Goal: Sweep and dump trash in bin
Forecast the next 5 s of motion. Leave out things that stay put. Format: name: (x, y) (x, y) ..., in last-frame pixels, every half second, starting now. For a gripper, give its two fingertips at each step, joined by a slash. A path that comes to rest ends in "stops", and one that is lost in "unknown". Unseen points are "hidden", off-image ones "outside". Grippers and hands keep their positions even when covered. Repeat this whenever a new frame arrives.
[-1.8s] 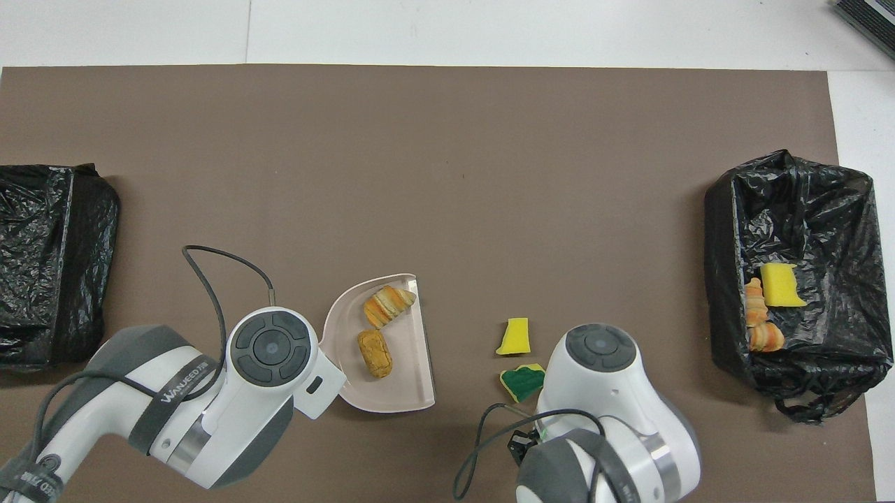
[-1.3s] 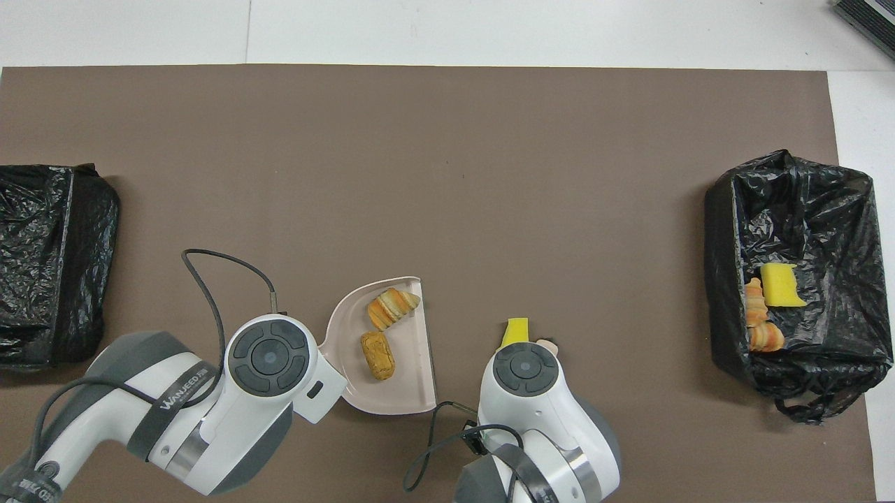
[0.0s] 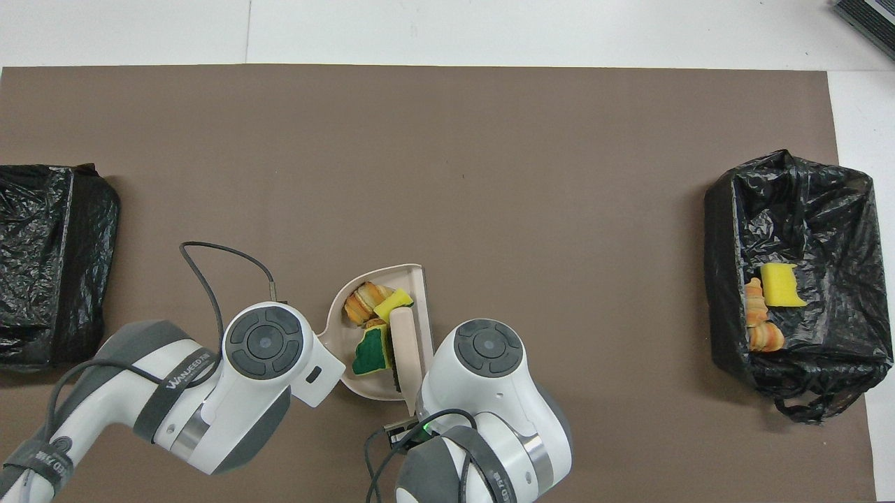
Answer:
beige dustpan: (365, 335) (365, 335) (359, 327) (339, 299) (261, 279) (144, 246) (53, 228) (4, 221) hidden hidden hidden
beige hand brush: (414, 393) (478, 394) (549, 364) (569, 346) (480, 382) (440, 405) (433, 413) (432, 416) hidden (434, 419) (434, 419)
striped croissant piece: (366, 302) (369, 305) (365, 296) (343, 269) (268, 246) (152, 213) hidden hidden hidden (15, 231) (16, 231)
golden-brown nugget: (375, 335) (379, 339) (374, 333) (351, 308) (274, 289) (161, 258) hidden hidden hidden (20, 298) (17, 296)
yellow sponge piece: (393, 303) (404, 320) (398, 311) (377, 285) (305, 266) (191, 232) (75, 214) (11, 239) (26, 283) (34, 273) (36, 276)
green and yellow sponge piece: (372, 351) (371, 355) (364, 345) (340, 319) (257, 302) (140, 272) hidden hidden hidden (43, 232) (45, 232)
robot's left gripper: (285, 357)/(283, 338) (285, 356)/(283, 338) (280, 349)/(279, 331) (252, 319)/(251, 300) (152, 295)/(152, 274) (29, 274)/(25, 252) outside outside outside outside outside
robot's right gripper: (432, 447)/(417, 451) (505, 454)/(489, 459) (582, 418)/(567, 421) (586, 398)/(571, 400) (488, 441)/(472, 441) (442, 461)/(427, 462) (446, 466)/(431, 468) (446, 474)/(431, 475) (450, 468)/(418, 470) (482, 398)/(423, 399) (557, 325)/(499, 333)

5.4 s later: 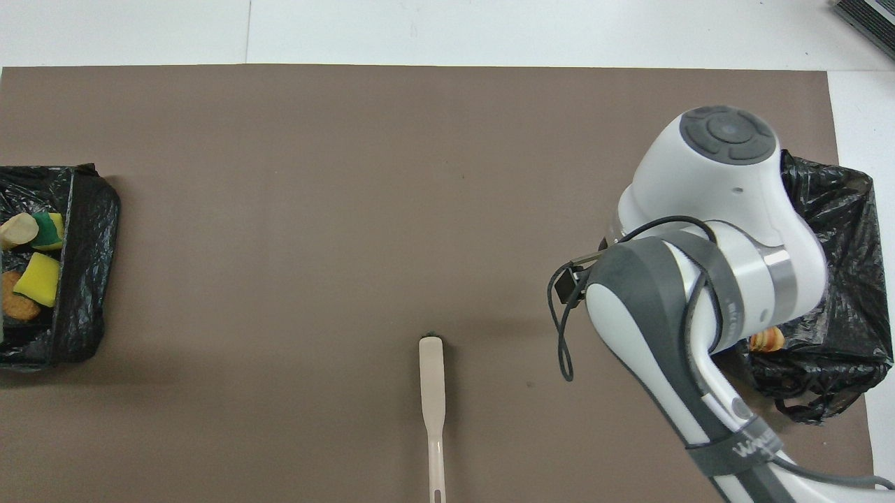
beige dustpan: hidden (73, 240) (235, 231) (351, 222) (423, 224) (454, 240) (450, 239) (441, 235) (431, 227) stops
robot's left gripper: outside outside (164, 289)/(154, 272) (315, 300)/(298, 291) (408, 303)/(390, 298) (445, 325)/(428, 320) (440, 322)/(422, 318) (437, 314)/(419, 312) (430, 298)/(412, 297) (438, 296)/(409, 293) (406, 282)/(349, 281)
robot's right gripper: (625, 286)/(568, 302) (707, 263)/(647, 276) (813, 246)/(749, 251) outside/(826, 244) outside/(835, 248) outside/(827, 223) (890, 229)/(811, 230) (889, 240)/(807, 241) stops

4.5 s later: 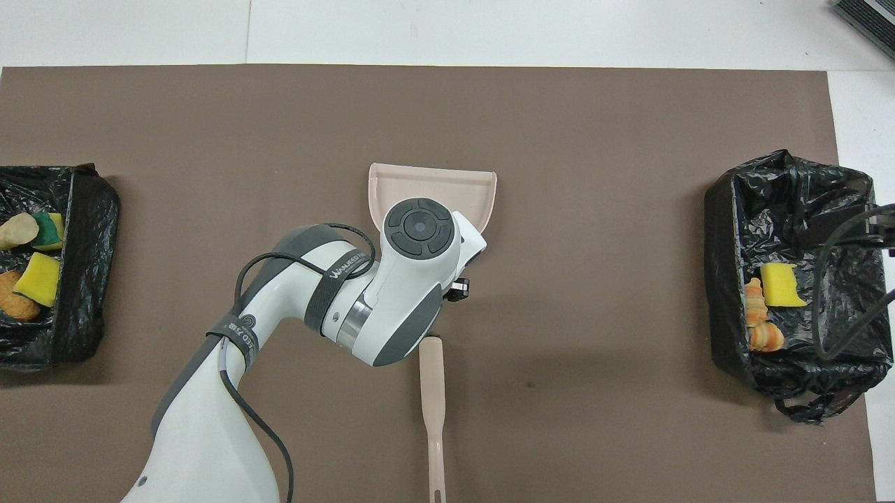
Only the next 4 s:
robot's left gripper: (437, 296)/(410, 293) (413, 284)/(356, 283) (285, 281)/(226, 285) (196, 289)/(136, 286) (121, 254)/(47, 246) (71, 233)/outside (71, 238)/outside (59, 242)/outside (55, 249)/outside

